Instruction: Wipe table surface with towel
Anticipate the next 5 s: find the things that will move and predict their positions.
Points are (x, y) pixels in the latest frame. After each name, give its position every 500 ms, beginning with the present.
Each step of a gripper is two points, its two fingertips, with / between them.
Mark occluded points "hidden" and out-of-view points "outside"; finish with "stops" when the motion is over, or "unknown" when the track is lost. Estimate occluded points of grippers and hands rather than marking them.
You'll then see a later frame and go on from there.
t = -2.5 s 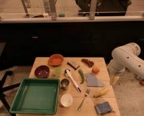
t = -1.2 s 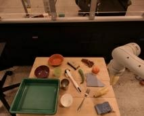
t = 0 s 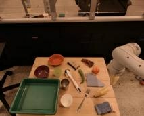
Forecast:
robot's right gripper: (112, 84)/(107, 68) (108, 83)/(105, 68) (102, 83)/(102, 68) (97, 83)/(100, 69) (97, 83)/(100, 70) (95, 85)/(98, 72) (93, 88)/(97, 76) (90, 87)/(97, 77) (89, 88)/(95, 77) (88, 87)/(95, 77) (87, 86)/(94, 77)

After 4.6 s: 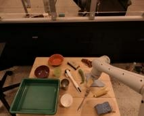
light gray towel: (93, 81) (93, 81) (93, 81) (94, 81) (94, 80) (94, 80) (93, 82) (92, 83) (91, 80) (93, 82) (95, 84)
robot's right gripper: (88, 86)/(94, 76) (87, 87)/(94, 77) (88, 86)/(94, 79) (91, 83)/(92, 81) (91, 82)/(92, 82) (92, 80)/(92, 79) (91, 81)/(91, 81) (90, 83)/(90, 83) (89, 81)/(89, 80) (87, 83)/(87, 82) (93, 85)/(93, 84)

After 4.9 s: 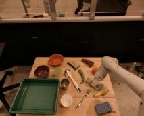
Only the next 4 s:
light gray towel: (95, 84) (94, 82) (91, 80) (95, 86) (94, 84) (93, 83) (94, 84) (94, 82) (93, 82)
robot's right gripper: (92, 85)/(92, 84) (92, 83)/(92, 82) (89, 81)/(89, 80) (91, 86)/(92, 86) (93, 83)/(93, 82) (89, 83)/(90, 82) (91, 85)/(91, 84) (92, 82)/(92, 82) (91, 83)/(91, 83)

